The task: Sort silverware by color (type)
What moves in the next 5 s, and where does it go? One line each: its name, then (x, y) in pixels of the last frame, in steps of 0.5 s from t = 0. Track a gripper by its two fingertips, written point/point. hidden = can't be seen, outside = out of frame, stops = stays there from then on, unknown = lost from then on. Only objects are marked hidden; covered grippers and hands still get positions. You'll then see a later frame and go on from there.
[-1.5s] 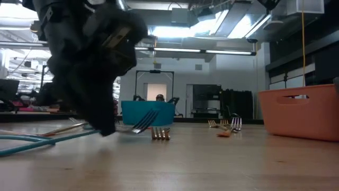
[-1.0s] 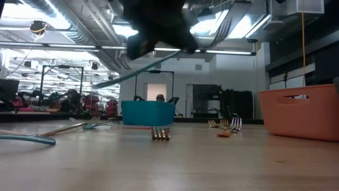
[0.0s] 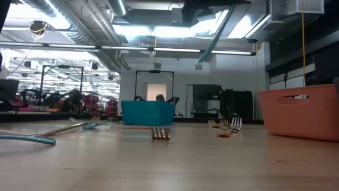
teal-handled fork: (226, 20) (281, 36) (336, 52) (328, 63) (317, 58) (302, 44) (290, 33) (289, 32) (288, 31) (287, 30) (291, 29)
robot's left gripper: outside outside outside outside outside (311, 23)/(311, 23) (313, 12)/(314, 12) (314, 12)/(315, 12) (311, 9)/(311, 9) (310, 9)/(310, 9) (319, 5)/(320, 5)
robot's right gripper: outside outside outside outside outside outside outside outside/(287, 5) (267, 16)/(270, 31) (277, 10)/(277, 27) (312, 0)/(309, 19)

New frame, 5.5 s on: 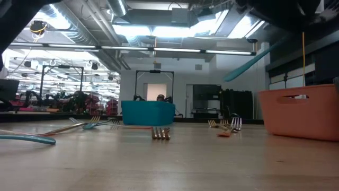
teal-handled fork: (282, 41) (280, 44) (279, 45) (298, 36) (323, 21) hidden hidden hidden (206, 29) (211, 53) (224, 64)
robot's left gripper: (297, 29)/(297, 29) (291, 35)/(292, 35) (288, 38)/(288, 38) (338, 0)/outside outside outside outside outside (215, 9)/(215, 7) (214, 47)/(214, 46) (227, 52)/(227, 52)
robot's right gripper: outside/(314, 14) outside/(308, 3) outside/(309, 14) outside/(314, 2) outside outside outside outside outside outside outside

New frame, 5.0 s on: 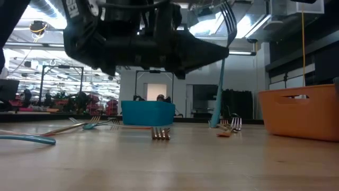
teal-handled fork: (224, 64) (224, 54) (216, 32) (215, 22) (220, 17) (221, 16) (225, 16) (233, 16) hidden hidden hidden
robot's left gripper: (227, 52)/(227, 52) (226, 40)/(226, 39) (213, 18)/(214, 17) (213, 9)/(213, 8) (215, 2)/(216, 1) (216, 2)/(217, 1) (217, 5)/(218, 2) (226, 17)/(229, 10) (228, 28)/(231, 21) stops
robot's right gripper: outside outside/(257, 12) (238, 20)/(241, 29) (229, 14)/(231, 24) (215, 20)/(218, 27) (213, 26)/(215, 30) (216, 28)/(217, 28) (256, 18)/(256, 18) outside outside outside

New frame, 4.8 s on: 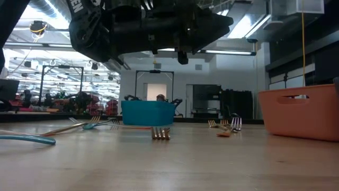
robot's left gripper: (228, 28)/(231, 21) (228, 28)/(231, 21) (228, 28)/(231, 21) (228, 25)/(231, 17) (218, 18)/(220, 9) (165, 35)/(165, 25) (57, 100)/(50, 96) (1, 102)/outside outside outside outside
robot's right gripper: outside outside outside outside outside outside/(338, 56) (274, 52)/(267, 56) (267, 55)/(261, 58) stops

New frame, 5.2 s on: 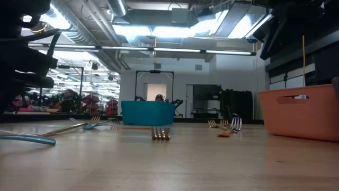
orange-handled silver fork: (16, 133) (16, 133) (17, 133) (29, 128) (65, 105) (101, 82) (132, 69) (162, 58) (168, 56) (169, 56) (169, 59)
gold fork: (73, 127) (73, 127) (75, 127) (82, 126) stops
robot's left gripper: outside outside outside outside (8, 107)/(6, 107) (83, 87)/(82, 87) (133, 78)/(133, 78) (162, 65)/(162, 64) (167, 62)/(167, 61) stops

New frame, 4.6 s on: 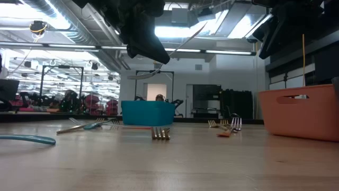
orange-handled silver fork: (169, 56) (169, 60) (169, 65) (173, 63) (185, 46) (194, 25) (198, 13) (198, 12) (195, 22) (187, 36) (175, 55)
robot's left gripper: (167, 62)/(167, 61) (167, 63)/(168, 62) (168, 70)/(168, 70) (166, 74)/(166, 74) (189, 44)/(189, 44) (194, 33)/(194, 32) (200, 11)/(200, 11) (200, 14)/(200, 13) (195, 27)/(196, 27) (189, 39)/(189, 39) (167, 69)/(168, 69)
robot's right gripper: (266, 55)/(260, 58) (266, 55)/(260, 58) (266, 55)/(260, 58) (265, 55)/(260, 58) (265, 55)/(260, 58) (265, 55)/(260, 58) (263, 27)/(257, 32) (239, 18)/(236, 19) (227, 35)/(226, 34) (213, 40)/(213, 39) (211, 38)/(210, 38)

